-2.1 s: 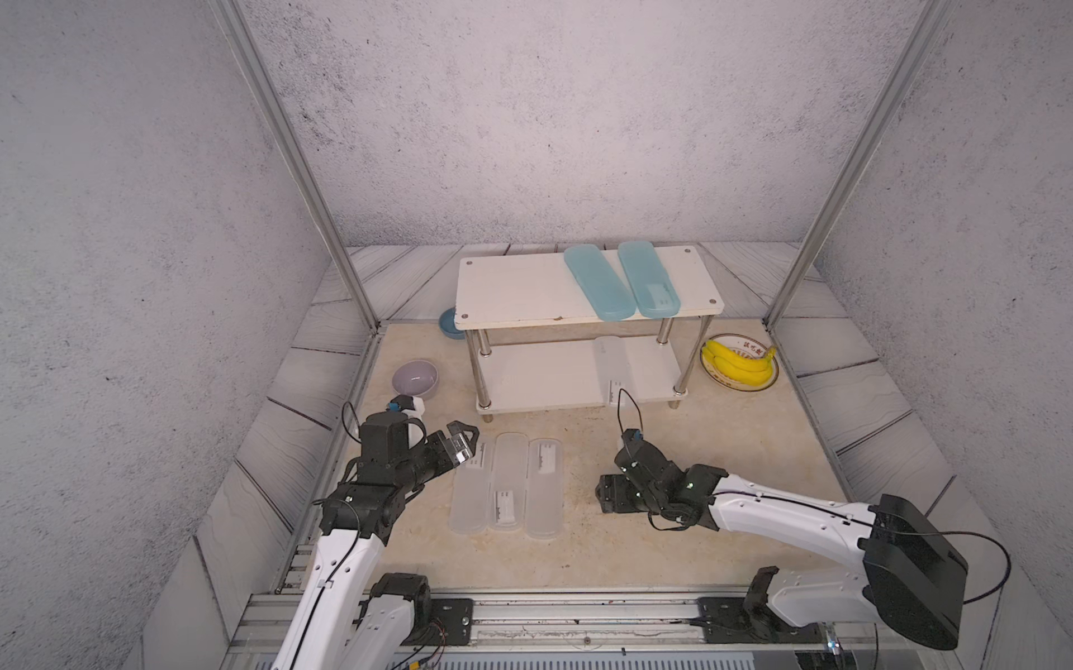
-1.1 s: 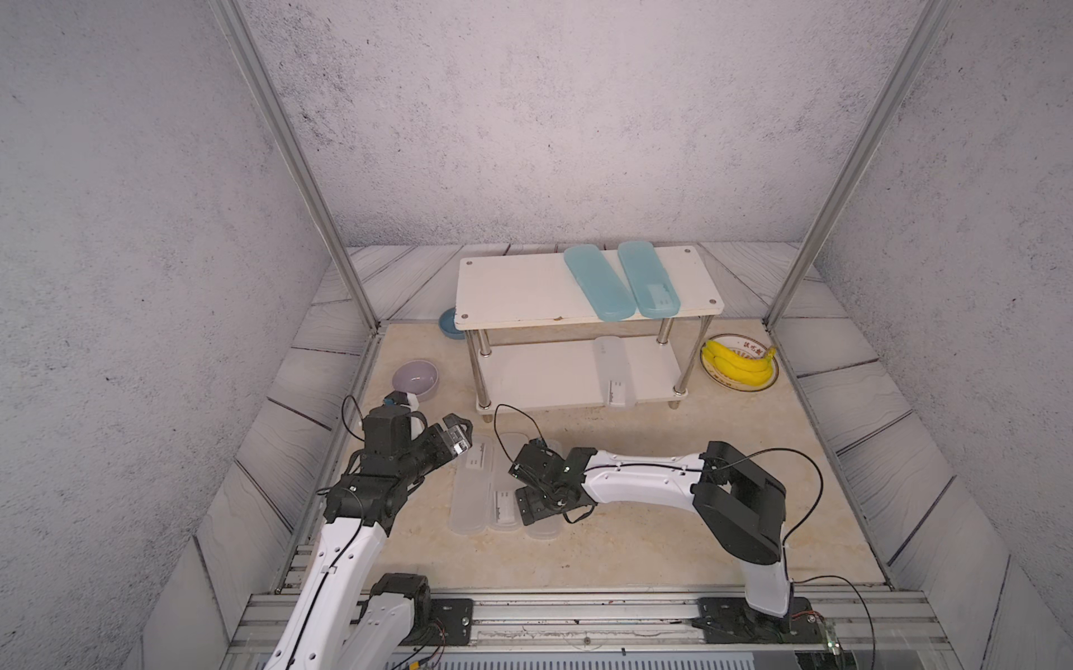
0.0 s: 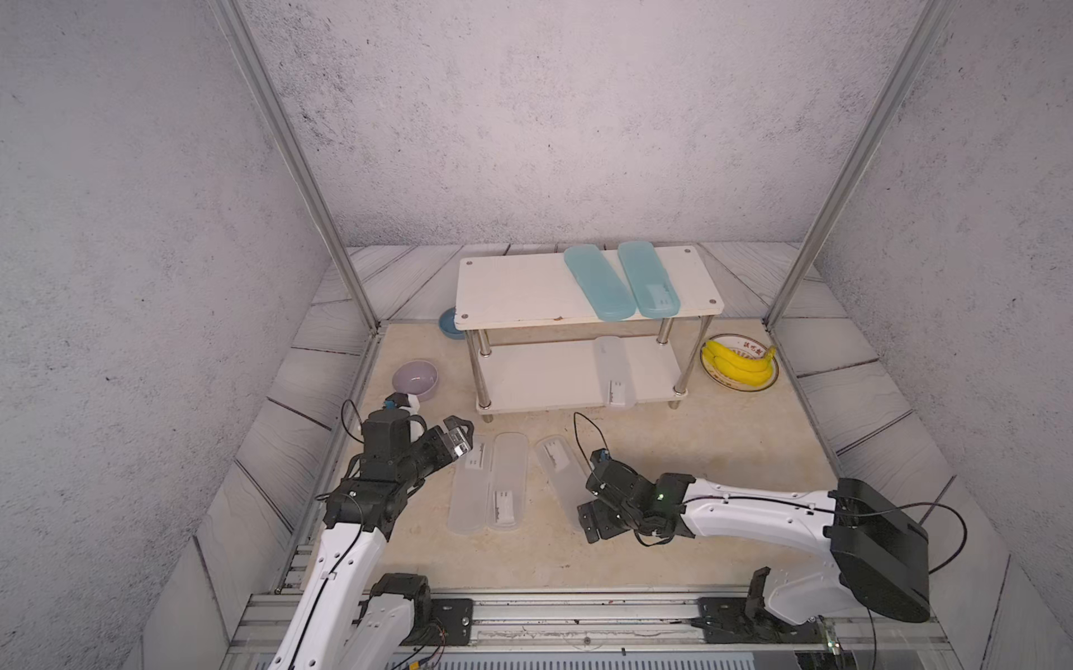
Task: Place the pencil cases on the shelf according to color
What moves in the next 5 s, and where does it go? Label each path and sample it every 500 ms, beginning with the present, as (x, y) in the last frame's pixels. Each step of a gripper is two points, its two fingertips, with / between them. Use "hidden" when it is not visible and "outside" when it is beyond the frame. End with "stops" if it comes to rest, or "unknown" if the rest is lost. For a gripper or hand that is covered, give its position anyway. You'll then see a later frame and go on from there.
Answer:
clear pencil case: (568, 481) (568, 481) (569, 480) (575, 479) (587, 464) (588, 416) (580, 385) (576, 375) stops
robot's right gripper: (581, 522)/(619, 506) (568, 525)/(604, 507) (569, 524)/(602, 507) (571, 524)/(602, 509) (593, 517)/(625, 504) (580, 447)/(614, 442) (563, 422)/(594, 419) (561, 415)/(596, 410) (564, 421)/(600, 416) (572, 434)/(608, 424) (587, 464)/(622, 449)

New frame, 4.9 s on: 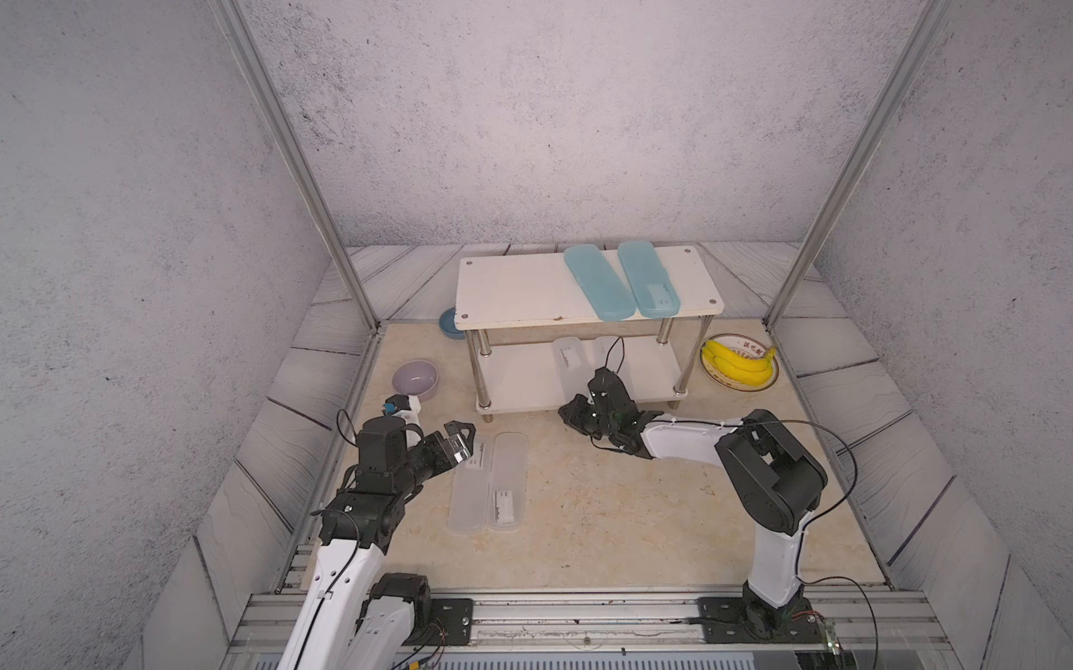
robot's left gripper: (439, 438)/(474, 422) (439, 439)/(475, 422) (437, 443)/(473, 427) (438, 444)/(473, 427) (438, 444)/(473, 427) (436, 445)/(472, 428) (440, 457)/(474, 434) (430, 468)/(464, 441) (420, 474)/(453, 444) (425, 475)/(458, 446) (439, 482)/(473, 455)
robot's right gripper: (581, 456)/(617, 440) (637, 471)/(640, 471) (580, 455)/(581, 455) (571, 432)/(572, 433) (563, 416)/(563, 417) (555, 413)/(567, 421) (553, 449)/(579, 459) (514, 481)/(548, 479) (492, 494)/(525, 484) (496, 494)/(529, 482) (563, 497)/(596, 489)

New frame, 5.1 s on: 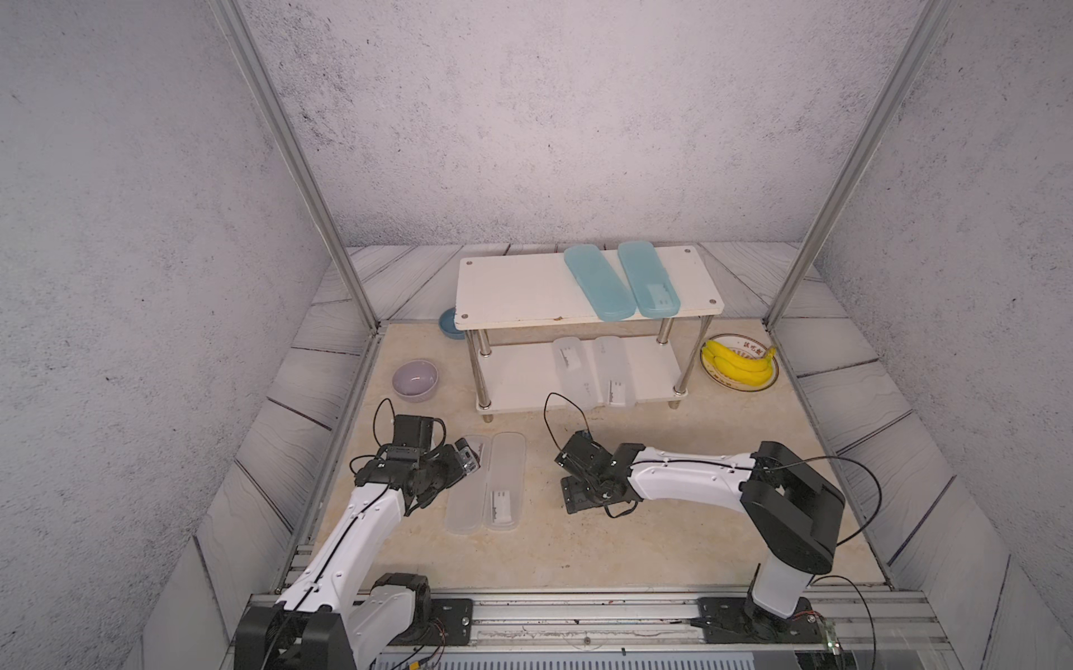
clear pencil case: (506, 481) (508, 480) (511, 477) (528, 470) (526, 471) (526, 471) (526, 471) (526, 470) (527, 467) (536, 455) (536, 413)
robot's left gripper: (443, 484)/(478, 459) (458, 500)/(496, 479) (495, 492)/(535, 480) (514, 474)/(554, 464) (426, 462)/(466, 439) (409, 467)/(447, 439) (414, 472)/(451, 444) stops
robot's right gripper: (568, 498)/(602, 490) (582, 471)/(618, 465) (608, 468)/(646, 464) (607, 466)/(645, 462) (529, 497)/(563, 485) (523, 523)/(558, 506) (515, 518)/(550, 500) (516, 516)/(551, 498) (516, 510)/(548, 495) (539, 509)/(571, 495) (527, 457)/(561, 448)

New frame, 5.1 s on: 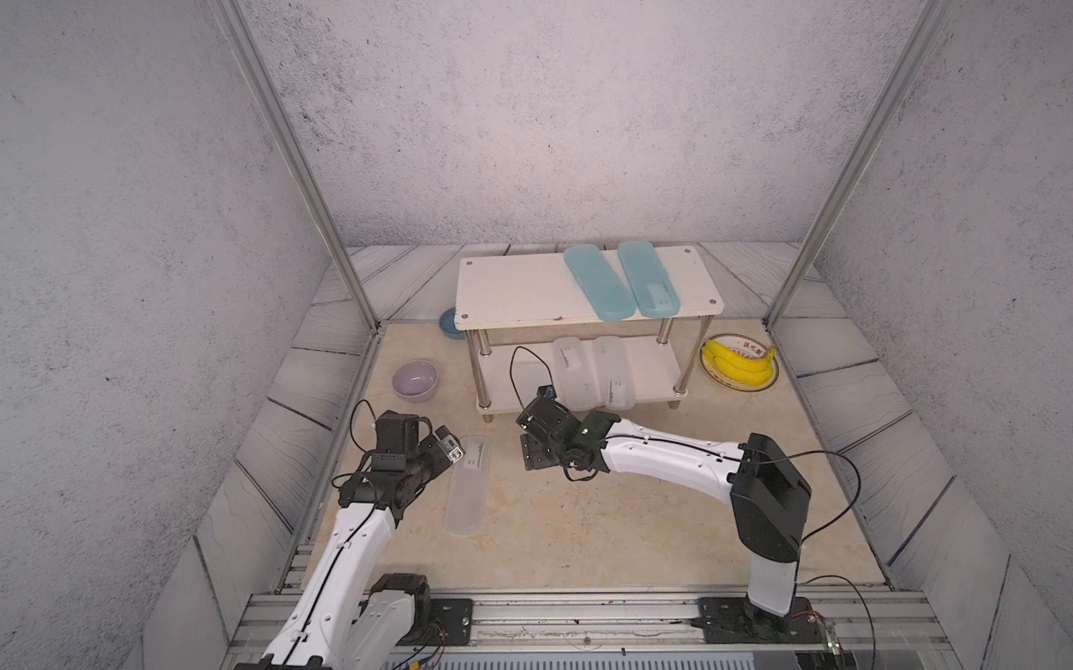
clear pencil case: (536, 407) (536, 401) (535, 387) (538, 379) stops
clear pencil case: (468, 486) (468, 486) (468, 486) (468, 486) (468, 486) (469, 486) (486, 480) (520, 464) stops
robot's left gripper: (422, 469)/(457, 441) (427, 470)/(461, 443) (430, 471)/(464, 443) (432, 472)/(465, 445) (432, 471)/(466, 444) (434, 471)/(467, 444) (431, 475)/(465, 448) (433, 474)/(469, 449) (436, 476)/(471, 451) (458, 496)/(495, 475) (515, 488)/(554, 477)
robot's right gripper: (527, 449)/(560, 442) (524, 421)/(555, 416) (524, 422)/(558, 415) (524, 421)/(564, 414) (541, 436)/(572, 428) (559, 454)/(560, 454) (531, 443)/(531, 443) (528, 424)/(529, 423) (525, 459)/(543, 454) (571, 480)/(596, 472) (620, 475)/(651, 469)

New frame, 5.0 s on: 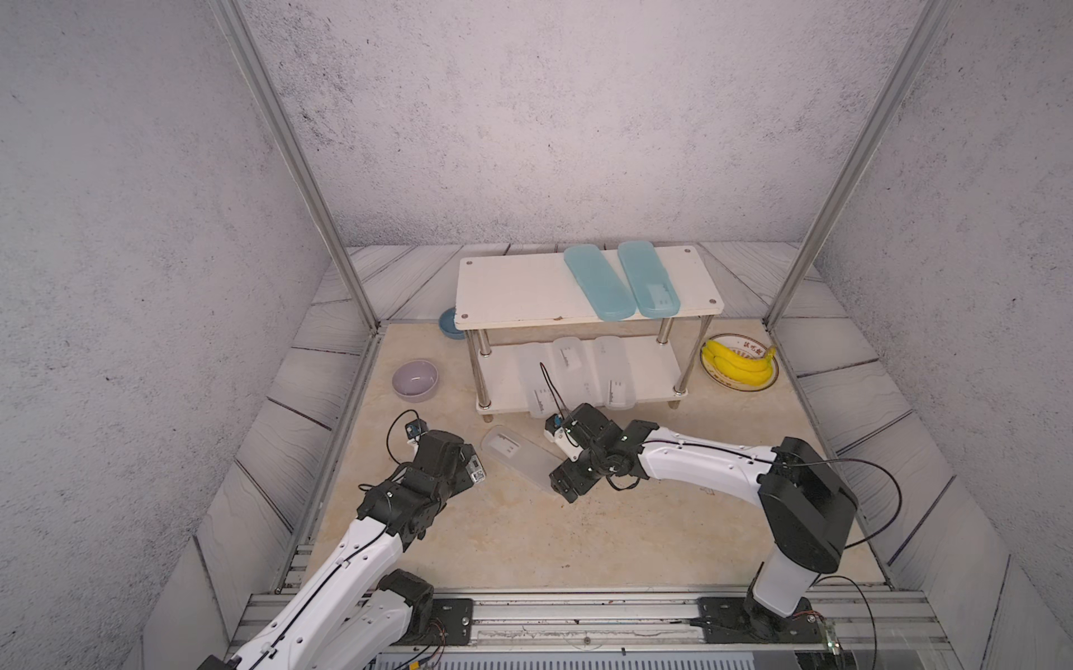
clear pencil case: (526, 462) (526, 462) (526, 462) (526, 462) (536, 459) (548, 464) (578, 444) (632, 406) (654, 385) (648, 378) (640, 374)
robot's left gripper: (515, 488)/(554, 477) (492, 468)/(535, 459) (432, 479)/(474, 458) (430, 481)/(471, 460) (430, 482)/(472, 461) (431, 482)/(472, 461) (431, 480)/(472, 459) (438, 476)/(478, 455) (440, 471)/(480, 450) stops
robot's right gripper: (620, 475)/(651, 469) (607, 478)/(645, 463) (556, 488)/(583, 463) (544, 488)/(569, 461) (543, 488)/(567, 460) (548, 487)/(569, 464) (592, 488)/(620, 469) (637, 445)/(670, 440) (650, 415)/(682, 417) (638, 403)/(669, 406) (629, 403)/(659, 404)

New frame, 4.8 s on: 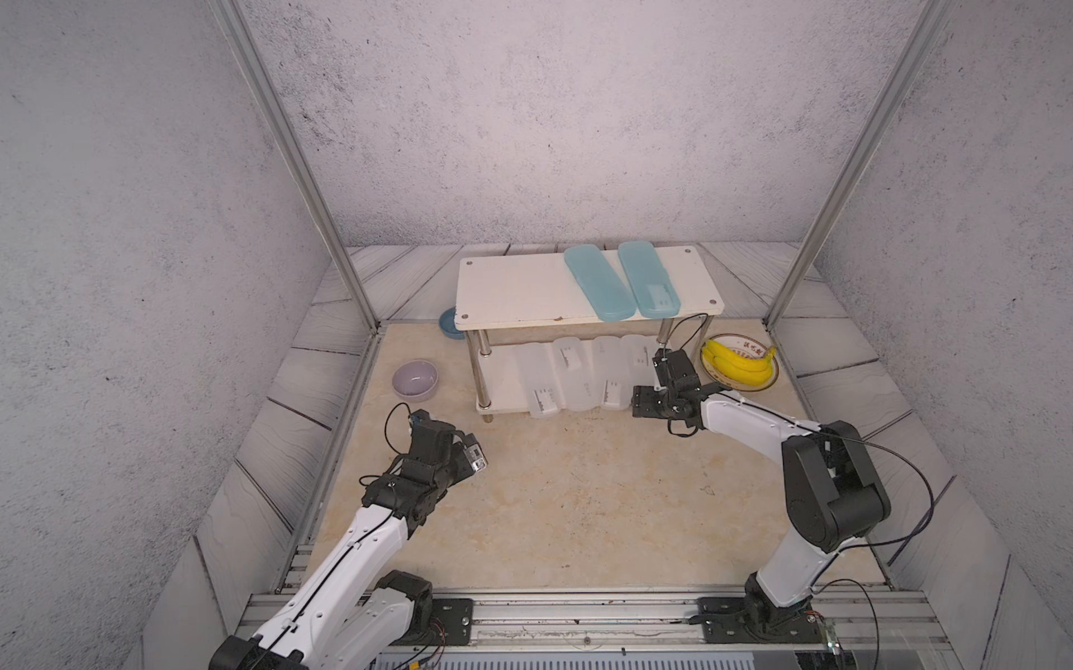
robot's left gripper: (439, 467)/(478, 446) (439, 466)/(479, 446) (440, 467)/(479, 447) (440, 466)/(479, 446) (441, 466)/(480, 446) (441, 464)/(480, 444) (442, 464)/(480, 444) (441, 465)/(480, 445) (429, 457)/(470, 438) (404, 438)/(448, 421) (408, 421)/(455, 414)
robot's right gripper: (632, 403)/(661, 405) (623, 404)/(653, 405) (636, 399)/(667, 401) (630, 398)/(662, 400) (638, 396)/(675, 398) (665, 427)/(672, 428) (647, 424)/(651, 424) (641, 418)/(647, 418) (646, 413)/(678, 414) (698, 407)/(747, 415) (727, 400)/(776, 408)

